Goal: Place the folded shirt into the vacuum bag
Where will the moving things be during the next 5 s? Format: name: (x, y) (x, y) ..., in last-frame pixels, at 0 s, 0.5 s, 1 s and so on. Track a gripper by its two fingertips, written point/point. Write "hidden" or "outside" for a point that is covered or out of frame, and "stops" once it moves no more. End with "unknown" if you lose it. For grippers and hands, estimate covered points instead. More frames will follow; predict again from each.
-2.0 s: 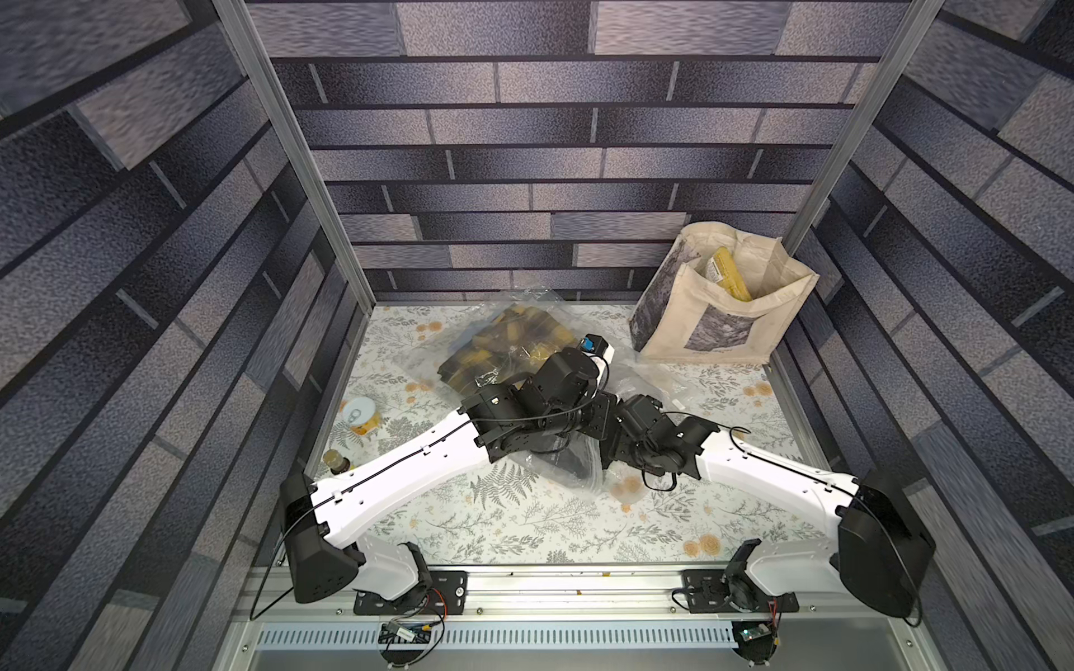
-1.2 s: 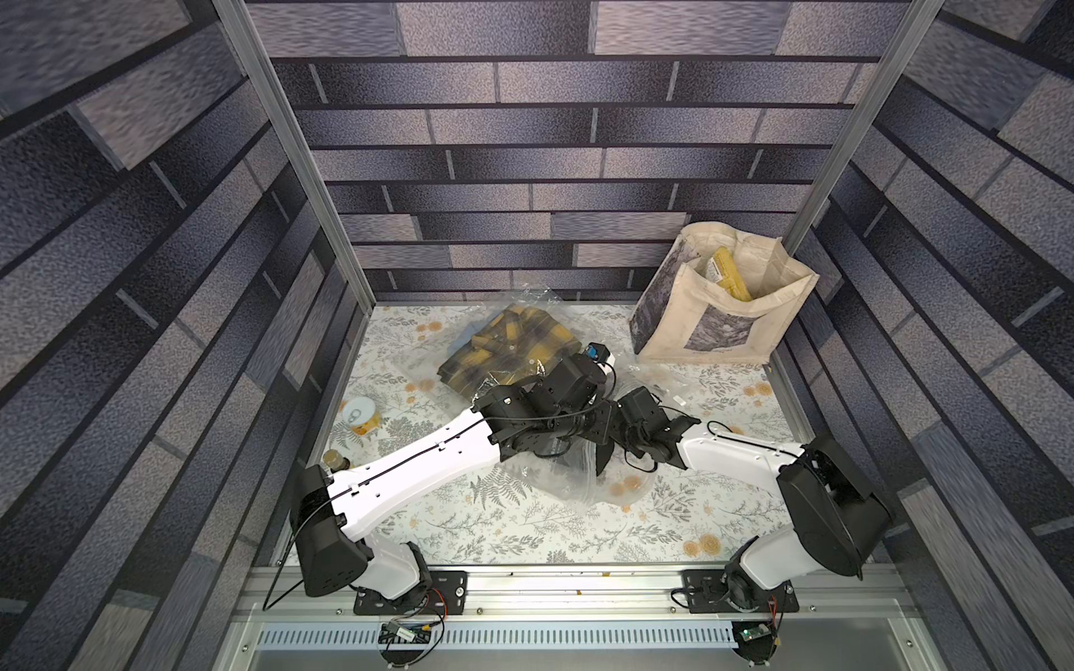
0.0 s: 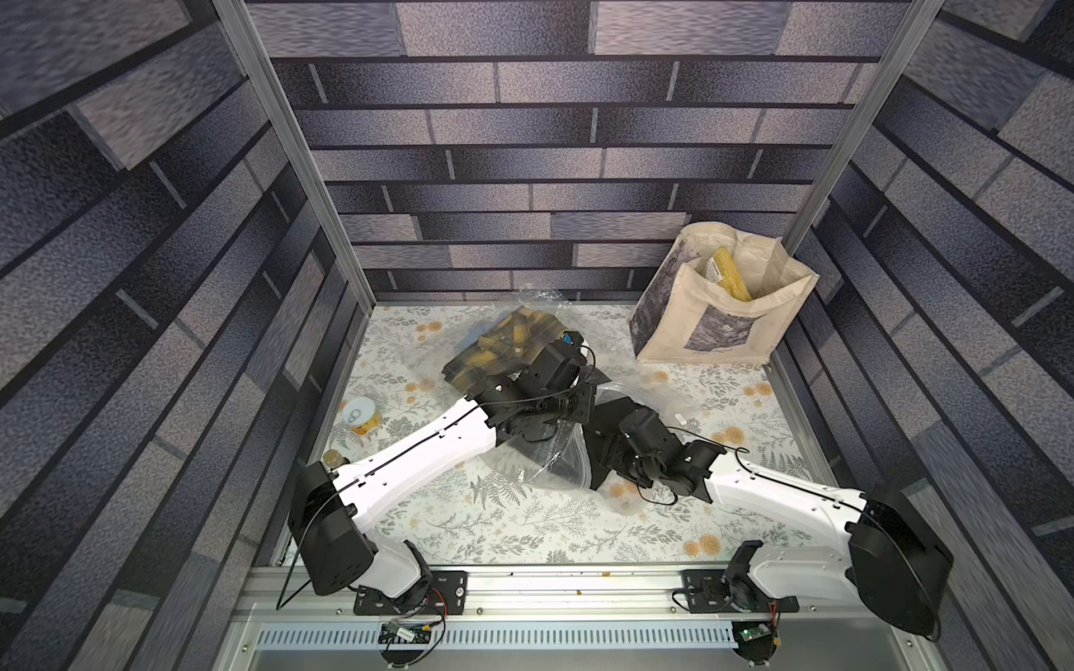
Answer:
robot's left gripper: (588, 397)/(589, 397) (586, 397)/(586, 397) (595, 412)/(595, 412) (602, 427)/(602, 427) (589, 433)/(608, 440) (570, 430)/(596, 434) (569, 448)/(592, 450) (557, 450)/(580, 450) (575, 477)/(611, 503) (565, 512)/(587, 552) (570, 524)/(589, 566)
robot's right gripper: (595, 454)/(617, 466) (596, 431)/(620, 440) (669, 418)/(697, 437) (678, 416)/(694, 442) (680, 408)/(695, 433) (685, 416)/(708, 439) (691, 433)/(715, 458) (679, 426)/(693, 442) (680, 425)/(682, 428) (680, 409)/(681, 411) (680, 407)/(681, 409)

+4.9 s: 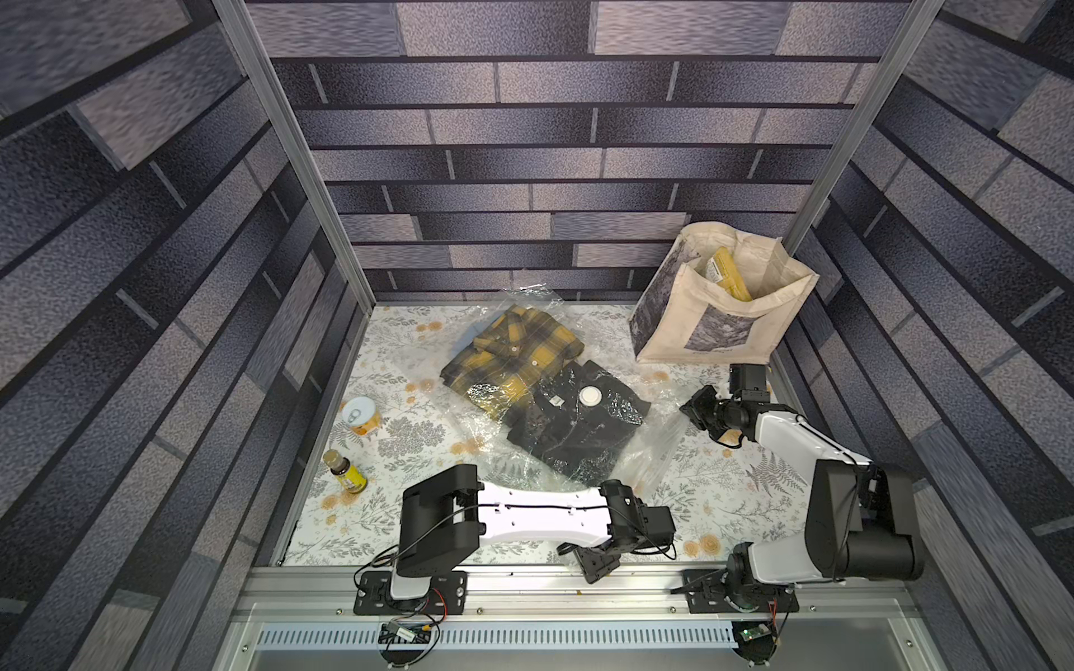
clear plastic vacuum bag: (549, 413) (547, 410) (544, 388) (554, 371) (554, 372) (557, 380) (560, 388) (563, 396) (563, 402) (560, 399) (555, 398)
black folded shirt: (577, 423) (577, 421) (576, 413) (581, 389) (582, 394) (587, 403) (591, 412) (594, 422) (587, 430) (571, 424) (559, 414)
yellow plaid folded shirt: (512, 361) (512, 361) (512, 361) (527, 356) (527, 357) (529, 357) (531, 357) (531, 357) (532, 353) (540, 341) (549, 333)
robot's left gripper: (568, 519)/(587, 561) (567, 516)/(579, 542) (564, 474)/(565, 475) (538, 419)/(539, 420) (551, 421)/(552, 422) (563, 442)/(585, 456) (561, 418)/(593, 427) (559, 408)/(589, 415) (554, 440)/(581, 445) (530, 409)/(556, 408) (517, 393)/(542, 393)
robot's right gripper: (680, 408)/(681, 410) (680, 407)/(681, 409) (672, 366)/(672, 367) (677, 310)/(677, 310) (681, 328)/(681, 328) (688, 377)/(688, 378) (689, 390)/(689, 390) (689, 397)/(689, 397) (685, 422)/(685, 423) (646, 444)/(647, 444) (625, 446)/(643, 462)

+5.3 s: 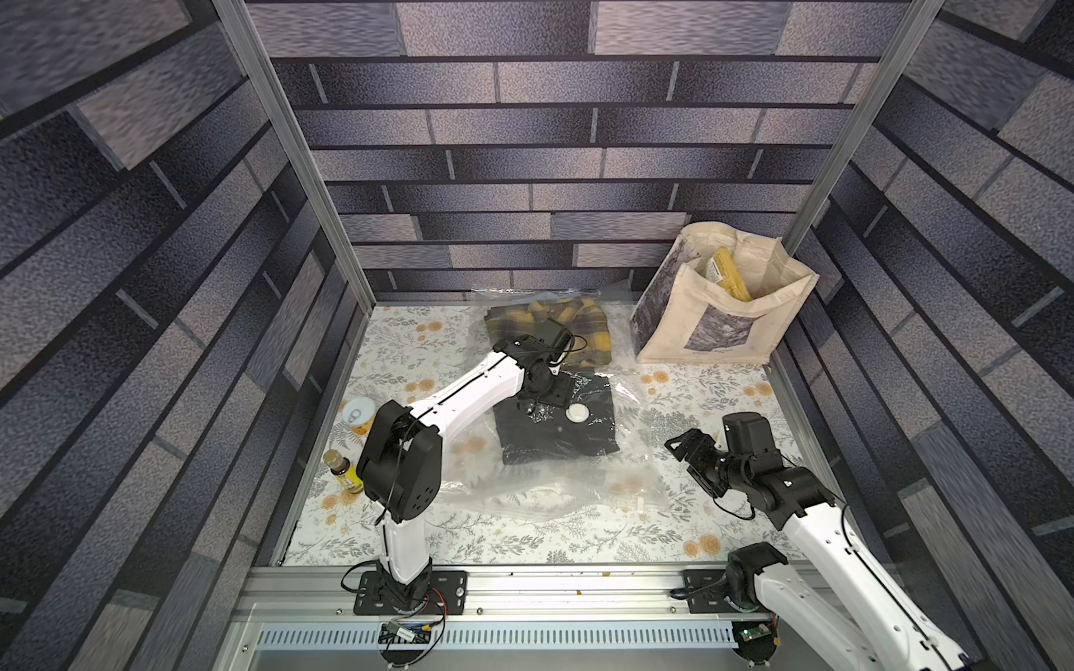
robot's left gripper: (539, 394)/(567, 400) (553, 460)/(580, 473) (561, 455)/(589, 473) (598, 466)/(615, 513) (602, 467)/(611, 505) (599, 462)/(601, 469) (581, 429)/(584, 433) (576, 416)/(581, 420) (584, 423)/(589, 427) stops
robot's right gripper: (665, 444)/(686, 467) (657, 473)/(674, 495) (643, 482)/(649, 490) (645, 469)/(645, 469) (643, 457)/(643, 458) (645, 436)/(649, 442) (670, 388)/(693, 402) (641, 423)/(666, 415) (630, 409)/(648, 389) (619, 418)/(630, 398) (617, 418)/(621, 410)

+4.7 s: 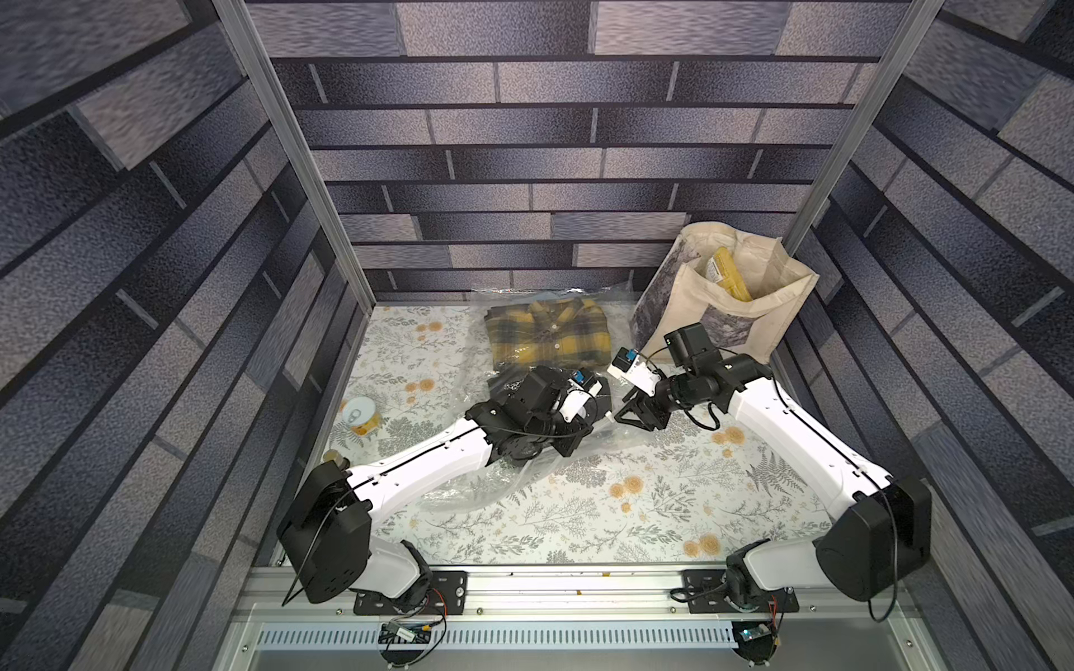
robot's left gripper: (588, 427)/(591, 430) (583, 424)/(588, 429) (589, 404)/(606, 418) (601, 408)/(613, 420) (606, 410)/(611, 415) (606, 411)/(610, 415) (594, 414)/(604, 428) (610, 397)/(618, 406) (616, 401)/(621, 407) (615, 401)/(617, 404) (608, 404)/(610, 408)
robot's right gripper: (616, 420)/(624, 404) (618, 415)/(618, 415) (617, 415)/(617, 414) (618, 416)/(618, 416) (617, 416)/(617, 415) (624, 407)/(625, 407) (631, 404)/(631, 404) (630, 404)/(630, 404) (629, 404)/(629, 404) (631, 401)/(632, 400) (636, 400)/(637, 400)

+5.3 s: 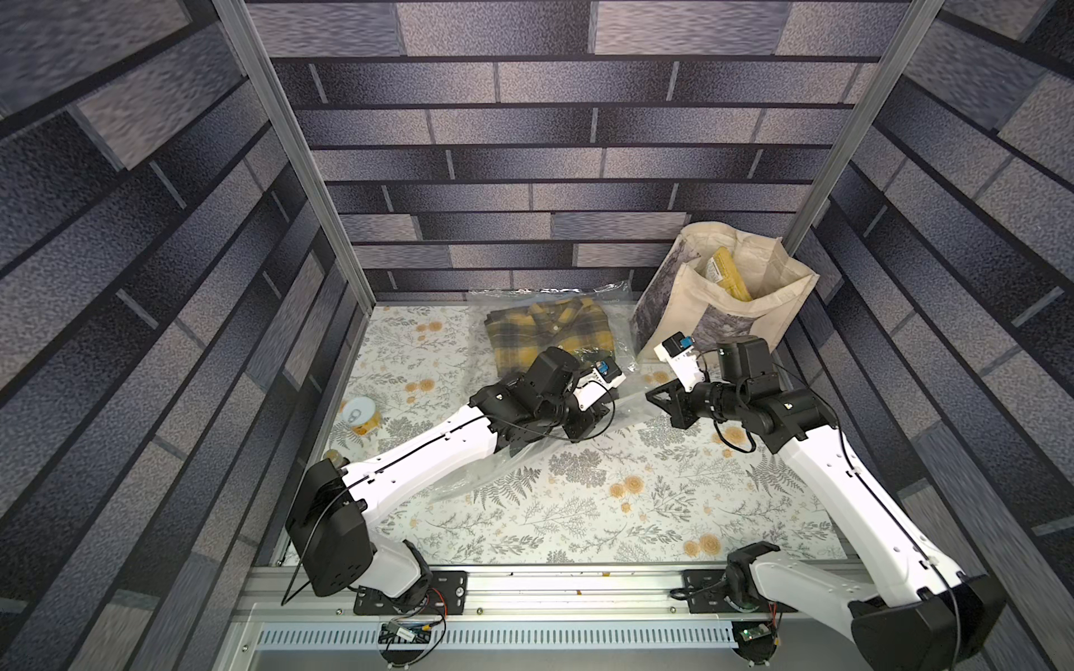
clear plastic vacuum bag: (539, 388) (543, 382) (544, 380) (544, 378) (544, 377) (546, 377) (552, 376) (559, 376) (564, 376) (569, 376) (579, 394)
black folded shirt: (550, 411) (557, 408) (559, 408) (559, 408) (559, 408) (561, 408) (567, 407) (574, 406) (580, 406) (585, 406) (592, 416)
robot's left gripper: (603, 408)/(605, 411) (578, 419)/(580, 423) (566, 415)/(568, 418) (574, 411)/(576, 414) (573, 409)/(574, 413) (568, 418)/(570, 421) (555, 422)/(557, 426) (542, 423)/(544, 427) (532, 429)/(534, 432) (525, 431)/(528, 435) (509, 444)/(512, 449)
robot's right gripper: (649, 395)/(650, 395) (662, 388)/(663, 388) (645, 413)/(657, 399) (617, 397)/(625, 377) (617, 400)/(618, 400) (628, 399)/(628, 398) (641, 387)/(642, 386) (653, 378)/(653, 378) (665, 371)/(665, 371) (675, 367)/(676, 367) (656, 365)/(675, 362)

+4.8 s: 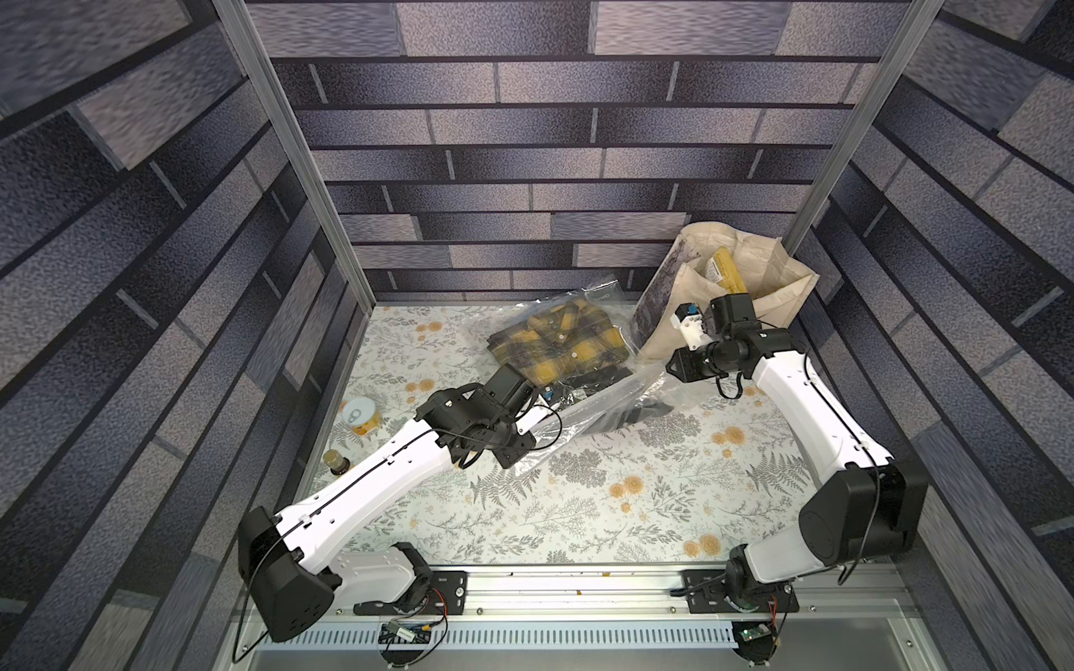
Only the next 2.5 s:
clear plastic vacuum bag: (571, 377) (591, 419) (586, 418) (559, 414) stops
black folded shirt: (587, 408) (599, 428) (592, 426) (565, 424) stops
robot's left gripper: (521, 435)/(523, 439) (515, 436)/(530, 456) (520, 419)/(542, 433) (464, 408)/(508, 413) (404, 397)/(447, 388) (390, 408)/(430, 398)
robot's right gripper: (670, 368)/(677, 366) (647, 357)/(663, 357) (600, 445)/(613, 446) (587, 425)/(616, 421) (698, 416)/(740, 422) (681, 397)/(721, 399)

